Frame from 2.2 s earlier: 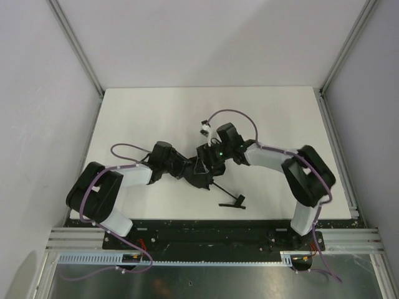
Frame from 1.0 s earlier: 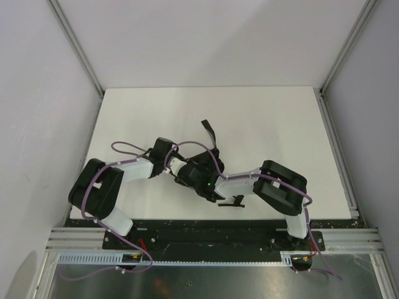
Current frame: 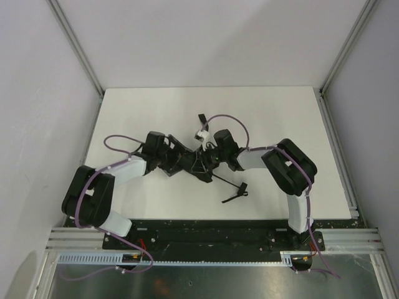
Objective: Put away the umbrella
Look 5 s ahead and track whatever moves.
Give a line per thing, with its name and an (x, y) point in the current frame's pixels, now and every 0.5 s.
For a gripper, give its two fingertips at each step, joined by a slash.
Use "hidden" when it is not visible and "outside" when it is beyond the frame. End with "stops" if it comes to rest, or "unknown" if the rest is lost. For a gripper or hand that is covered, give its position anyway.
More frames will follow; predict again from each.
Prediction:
robot's left gripper: (182, 168)/(192, 152) (189, 173)/(197, 159) (192, 169)/(196, 163) (195, 171)/(199, 165) (189, 170)/(197, 157) (188, 171)/(197, 159) (191, 170)/(196, 163) (192, 169)/(197, 162) (190, 168)/(195, 161) (188, 171)/(199, 157) (193, 170)/(198, 163)
robot's right gripper: (192, 171)/(194, 168) (193, 173)/(195, 172) (193, 175)/(197, 172) (195, 183)/(205, 170) (196, 168)/(197, 167) (194, 171)/(195, 170) (192, 177)/(199, 170) (192, 183)/(205, 169) (198, 173)/(199, 171) (196, 174)/(197, 173) (197, 177)/(199, 176)

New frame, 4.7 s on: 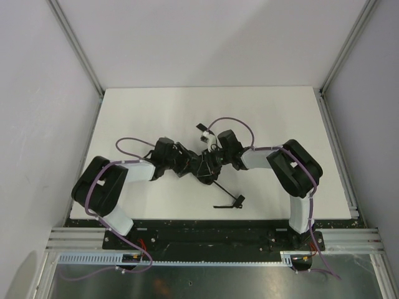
robot's left gripper: (192, 169)/(200, 159) (194, 170)/(199, 163) (193, 173)/(198, 165) (191, 172)/(196, 165) (188, 172)/(197, 159) (189, 173)/(198, 162) (192, 173)/(197, 166) (193, 175)/(197, 168) (193, 176)/(197, 168) (184, 176)/(195, 162) (185, 178)/(197, 164)
robot's right gripper: (197, 175)/(198, 174) (196, 179)/(205, 173) (190, 183)/(204, 168) (196, 173)/(199, 170) (194, 171)/(196, 168) (194, 175)/(196, 173) (195, 178)/(200, 174) (191, 179)/(204, 164) (195, 182)/(202, 171) (194, 176)/(198, 172) (193, 181)/(196, 179)

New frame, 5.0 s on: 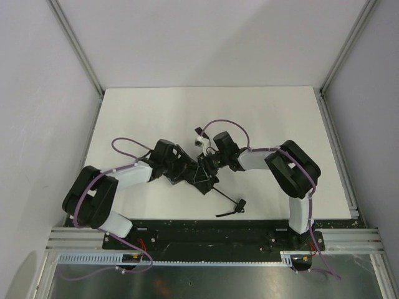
robot's left gripper: (185, 178)/(197, 164) (190, 175)/(194, 168) (190, 177)/(195, 171) (188, 177)/(192, 171) (180, 178)/(192, 163) (188, 179)/(199, 165) (194, 174)/(197, 170) (194, 177)/(198, 172) (192, 179)/(196, 174) (188, 178)/(194, 168) (185, 178)/(197, 163)
robot's right gripper: (193, 181)/(196, 179) (192, 183)/(199, 178) (189, 186)/(202, 171) (195, 183)/(198, 179) (190, 181)/(195, 176) (192, 181)/(195, 180) (193, 182)/(197, 182) (190, 183)/(202, 172) (193, 186)/(200, 177) stops

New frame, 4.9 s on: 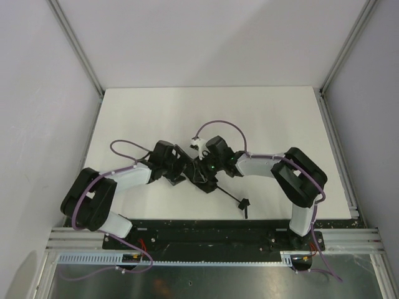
robot's left gripper: (185, 178)/(196, 163) (189, 176)/(198, 165) (191, 173)/(196, 166) (190, 179)/(195, 172) (188, 179)/(193, 172) (186, 177)/(191, 169) (185, 177)/(196, 163) (189, 172)/(194, 166) (191, 173)/(194, 168) (189, 180)/(193, 175) (186, 180)/(190, 175)
robot's right gripper: (195, 179)/(198, 176) (193, 179)/(195, 179) (192, 179)/(196, 179) (186, 190)/(198, 180) (190, 187)/(199, 178) (192, 180)/(196, 176) (195, 178)/(198, 175) (191, 178)/(194, 178) (188, 180)/(198, 176) (188, 191)/(200, 179) (192, 185)/(195, 182)

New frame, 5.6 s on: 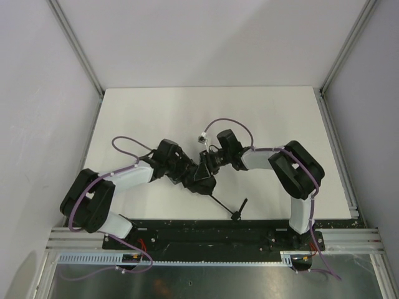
black folding umbrella: (202, 181) (200, 182) (200, 182) (199, 183) (198, 183) (199, 178) (201, 174) (201, 174) (202, 176) (203, 175) (203, 171)
robot's left gripper: (187, 178)/(197, 166) (189, 172)/(193, 167) (191, 171)/(195, 166) (189, 176)/(193, 171) (186, 176)/(190, 171) (184, 173)/(195, 161) (190, 168)/(198, 158) (195, 161)/(197, 160) (195, 167)/(197, 164) (193, 168)/(194, 165) (194, 163)/(201, 151)
robot's right gripper: (193, 179)/(195, 177) (192, 177)/(194, 177) (188, 184)/(198, 175) (187, 190)/(197, 178) (188, 188)/(195, 180) (192, 181)/(198, 175) (194, 176)/(198, 173) (195, 175)/(201, 171) (191, 185)/(204, 172) (197, 178)/(201, 173) (193, 171)/(196, 168)

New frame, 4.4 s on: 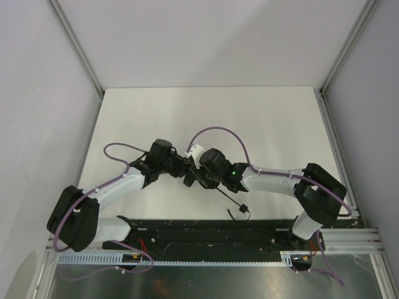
black folding umbrella: (203, 175) (203, 171) (202, 169) (199, 169) (197, 162) (196, 146) (197, 134) (197, 134) (199, 136) (201, 138) (206, 143)
robot's left gripper: (193, 168)/(194, 165) (193, 166)/(201, 153) (193, 160)/(197, 153) (193, 163)/(198, 156) (184, 150)/(187, 142) (188, 131)/(190, 124) (190, 119)/(190, 112) (191, 118)/(191, 111) (193, 120)/(193, 113) (197, 121)/(197, 114) (202, 130)/(202, 123)
robot's right gripper: (197, 177)/(201, 173) (194, 172)/(197, 169) (191, 170)/(193, 168) (187, 181)/(199, 170) (206, 163)/(222, 156) (231, 148)/(239, 158) (197, 148)/(196, 163) (193, 158)/(191, 171) (191, 158)/(189, 169) (190, 157)/(188, 164) (199, 150)/(199, 150)

